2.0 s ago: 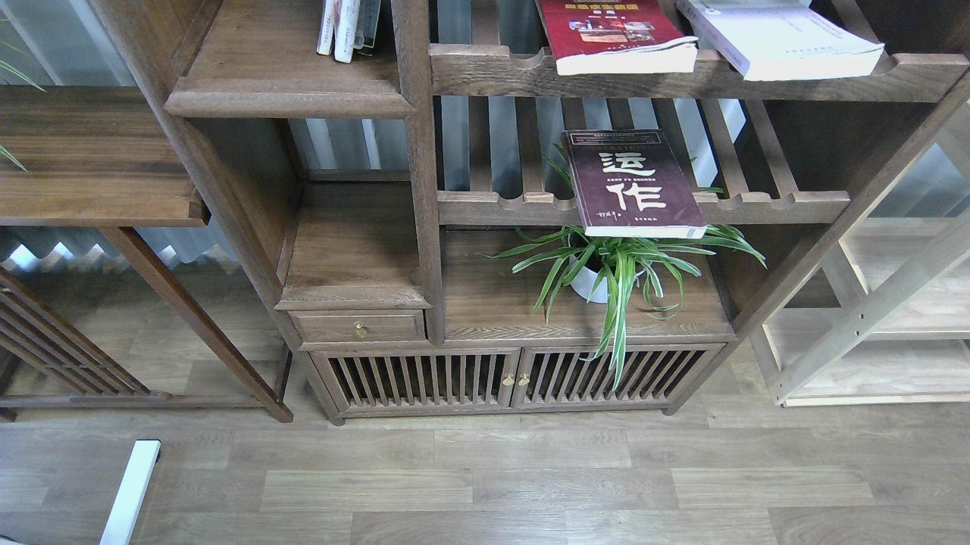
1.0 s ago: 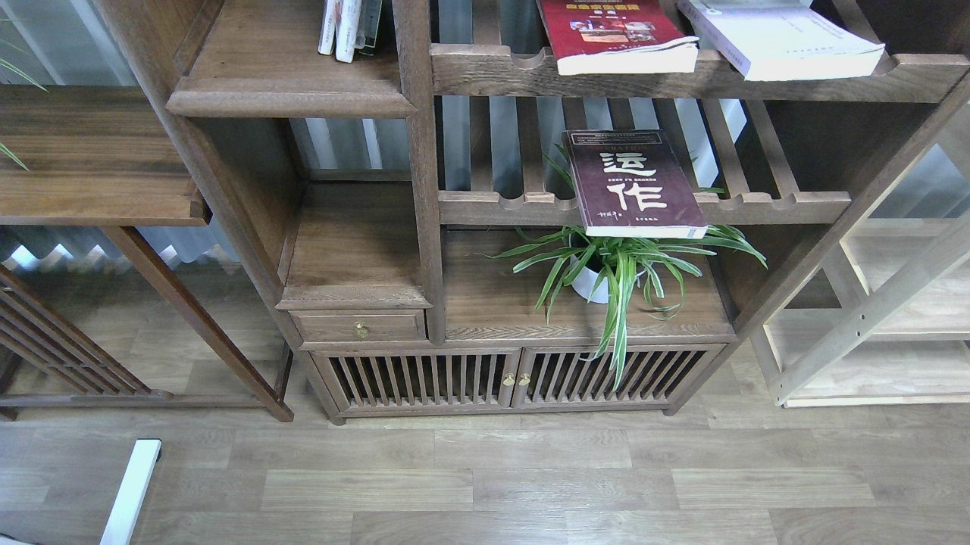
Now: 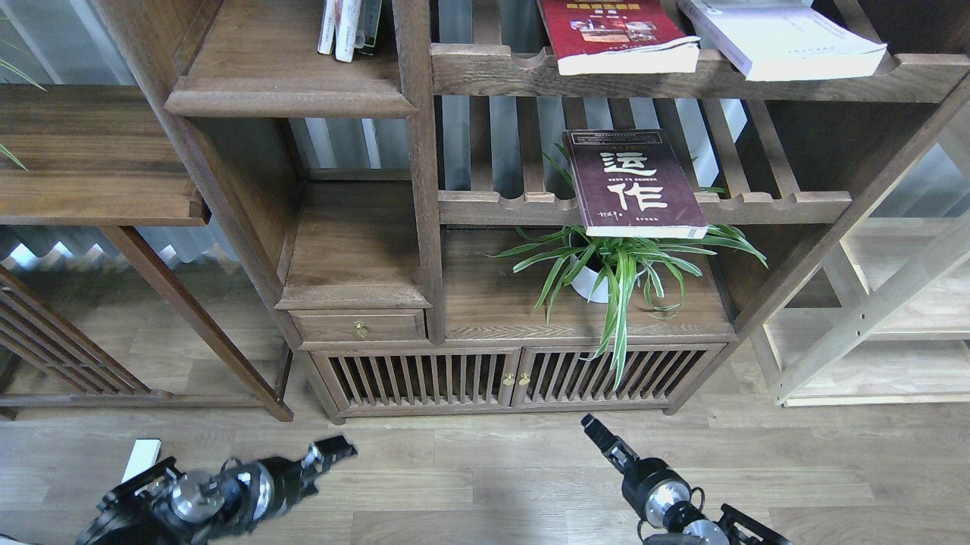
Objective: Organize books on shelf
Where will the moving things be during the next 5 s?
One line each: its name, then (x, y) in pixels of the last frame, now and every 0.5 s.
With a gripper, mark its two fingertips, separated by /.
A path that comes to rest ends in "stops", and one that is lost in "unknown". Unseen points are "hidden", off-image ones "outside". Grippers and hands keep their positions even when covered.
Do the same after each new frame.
robot's left gripper: (326, 466)/(352, 514) (408, 344)/(438, 395) (377, 335)/(410, 384) (379, 344)/(414, 392) (385, 340)/(421, 387) (363, 329)/(403, 372) (353, 343)/(394, 384) (344, 342)/(385, 383) (343, 342)/(383, 383) (335, 351)/(376, 391) (328, 362)/(369, 402)
robot's right gripper: (634, 426)/(598, 465) (611, 371)/(567, 406) (620, 371)/(571, 403) (618, 387)/(569, 420) (607, 383)/(559, 417) (588, 329)/(538, 362) (607, 270)/(554, 297) (611, 232)/(558, 259) (634, 219)/(579, 242) (639, 201)/(582, 224) (638, 201)/(585, 222)

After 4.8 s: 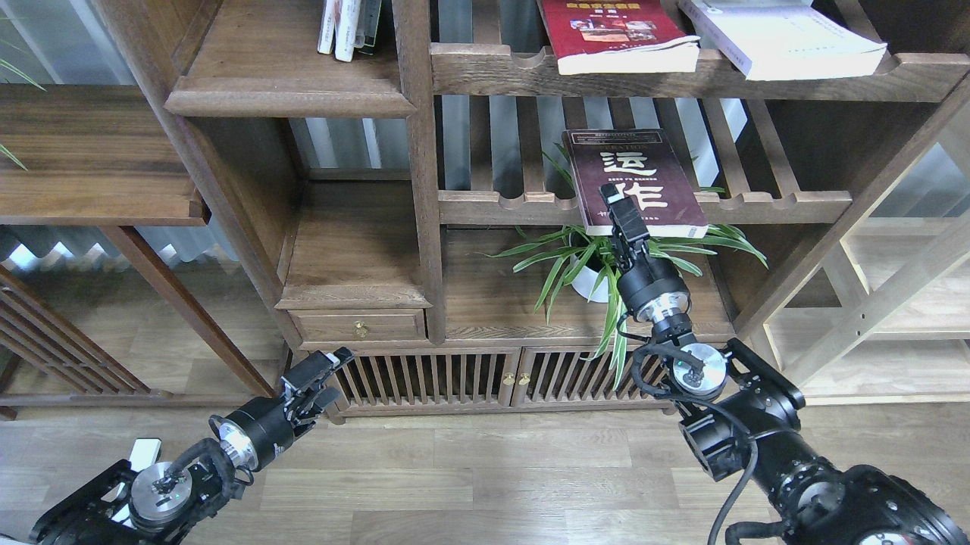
maroon book with white characters: (634, 182) (634, 182) (634, 182) (634, 182) (635, 179) (626, 173) (607, 191) (590, 228) (592, 314) (542, 363) (473, 390)
robot's left gripper: (331, 356)/(372, 396) (323, 374)/(364, 414) (322, 374)/(362, 414) (322, 379)/(363, 420) (321, 387)/(362, 427) (312, 387)/(353, 427) (311, 389)/(351, 429) (310, 388)/(351, 427) (308, 391)/(349, 430) (315, 421)/(356, 460) (345, 417)/(389, 449)
robot's right gripper: (640, 200)/(584, 222) (641, 211)/(596, 228) (642, 210)/(602, 225) (648, 212)/(616, 223) (657, 205)/(635, 211) (640, 203)/(638, 203) (608, 240)/(606, 240) (617, 255)/(616, 256) (602, 366)/(601, 366) (542, 417)/(541, 418) (480, 420)/(479, 421)

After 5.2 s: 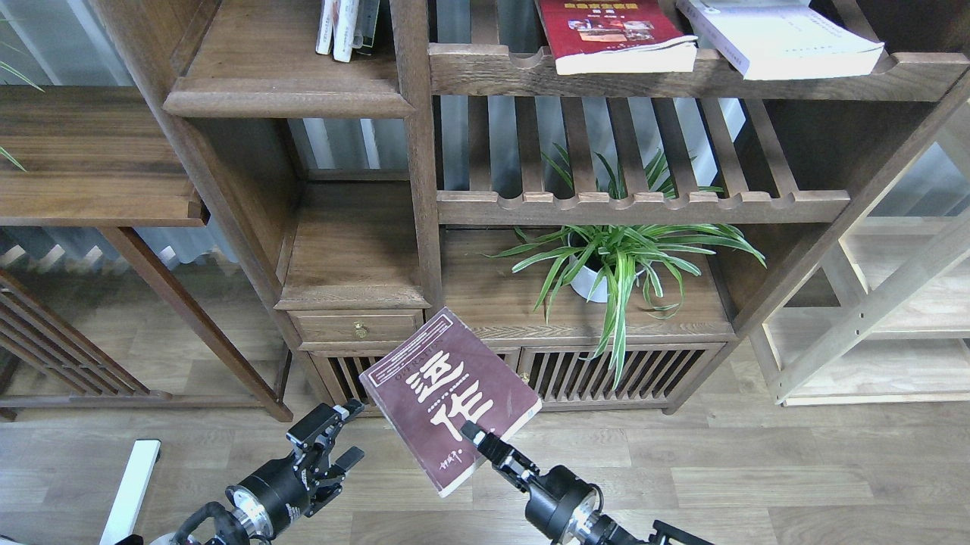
maroon book with white characters: (449, 400) (442, 405) (440, 406) (434, 402) (432, 401) (430, 405) (421, 404) (401, 392) (361, 381) (351, 341) (279, 280)
robot's left gripper: (348, 415)/(392, 448) (358, 416)/(401, 451) (363, 406)/(406, 441) (400, 395)/(431, 422) (412, 399)/(422, 408) (419, 403)/(420, 405) (417, 415)/(418, 416) (399, 394)/(400, 395) (356, 386)/(358, 387) (351, 349)/(352, 350) (291, 306)/(292, 307)
robot's right gripper: (474, 428)/(473, 429) (468, 432)/(468, 433) (466, 432)/(466, 432) (461, 428)/(460, 429) (460, 429)/(460, 430) (460, 430)/(459, 431) (473, 421)/(471, 424) (513, 414)/(475, 463) (596, 422)/(555, 460) (609, 426)/(568, 463) (615, 429)/(574, 466)

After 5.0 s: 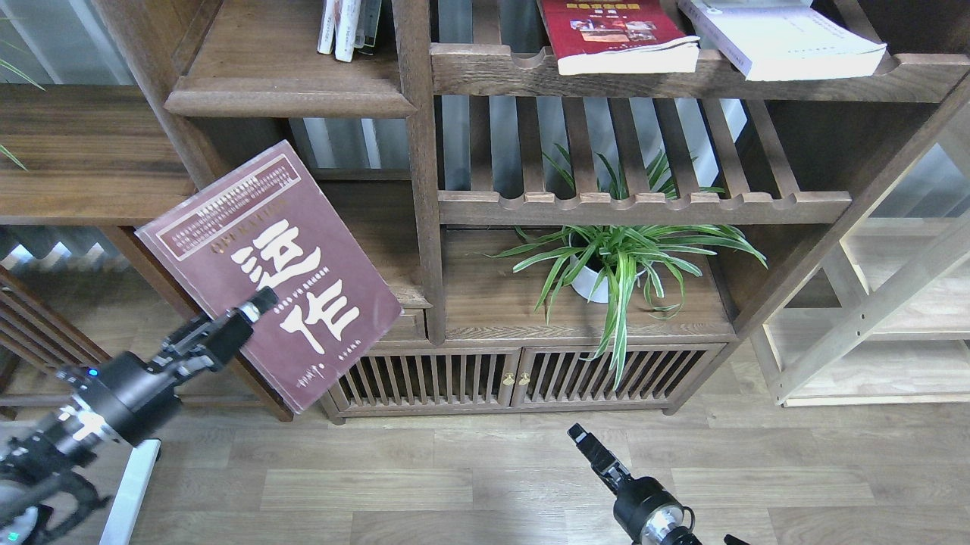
maroon book with white characters: (271, 274) (177, 191) (124, 69) (124, 40) (134, 30) (144, 20) (185, 11) (211, 8) (260, 11) (278, 19) (284, 23)
robot's left gripper: (284, 299)/(285, 301) (178, 206)/(179, 208) (111, 81)/(112, 83) (77, 5)/(79, 9) outside outside outside outside outside outside outside
robot's right gripper: (615, 429)/(575, 466) (615, 429)/(575, 467) (615, 430)/(575, 467) (615, 430)/(575, 468) (615, 430)/(574, 467) (614, 431)/(574, 468) (616, 440)/(575, 477) (612, 452)/(571, 489) (615, 468)/(572, 505) (619, 482)/(575, 518) (620, 491)/(577, 527)

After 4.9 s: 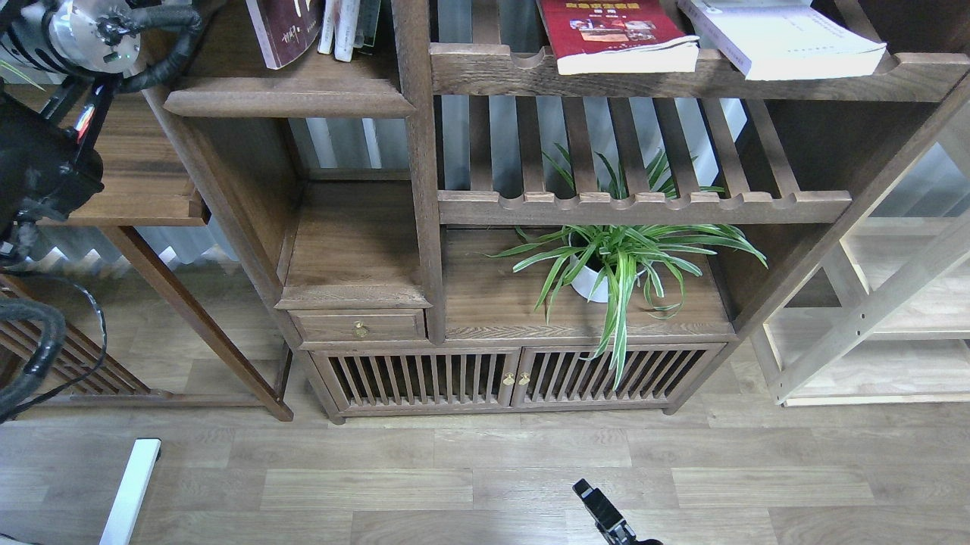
maroon book with white characters: (283, 21) (287, 29) (288, 35) (290, 35) stops
robot's left gripper: outside outside outside outside outside outside outside outside outside outside/(268, 45) (295, 76)/(345, 163)
robot's right gripper: (620, 489)/(576, 525) (623, 492)/(578, 528) (625, 490)/(581, 524) (633, 484)/(587, 517) (634, 485)/(589, 518) (634, 483)/(589, 517) (634, 485)/(589, 518) (636, 486)/(592, 519) (632, 476)/(587, 508) (627, 434)/(581, 463) (644, 423)/(594, 445)

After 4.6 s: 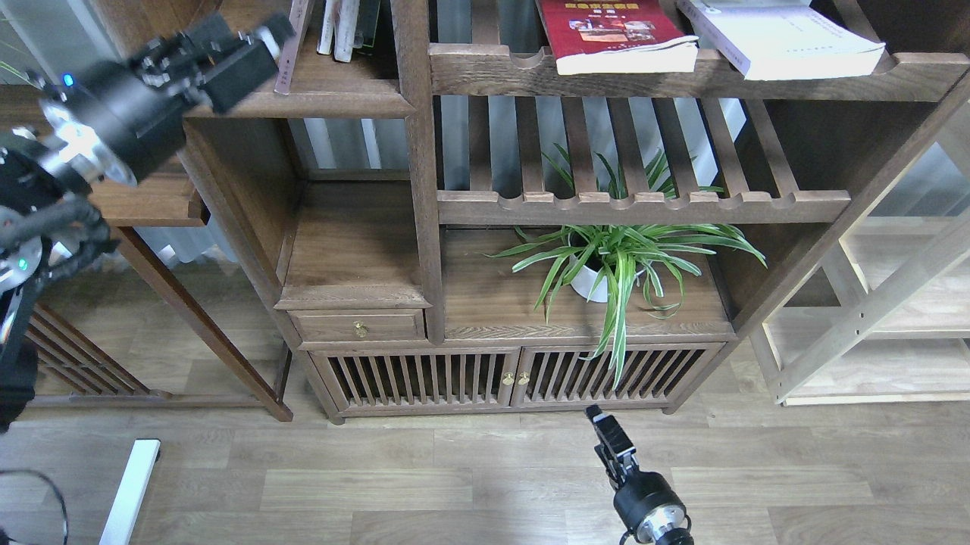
robot's left gripper: outside/(296, 89) (313, 93)/(365, 175) (335, 115)/(402, 184) (313, 225)/(362, 282) (275, 254)/(326, 300) (271, 261)/(322, 306) (272, 258)/(323, 303) stops
robot's right gripper: (629, 418)/(579, 441) (639, 410)/(590, 436) (605, 309)/(553, 335) (672, 288)/(613, 301) (658, 224)/(594, 239) (692, 145)/(620, 164) (777, 88)/(694, 105) (798, 78)/(714, 96) (805, 70)/(721, 89) (825, 65)/(739, 86) (832, 38)/(743, 62)

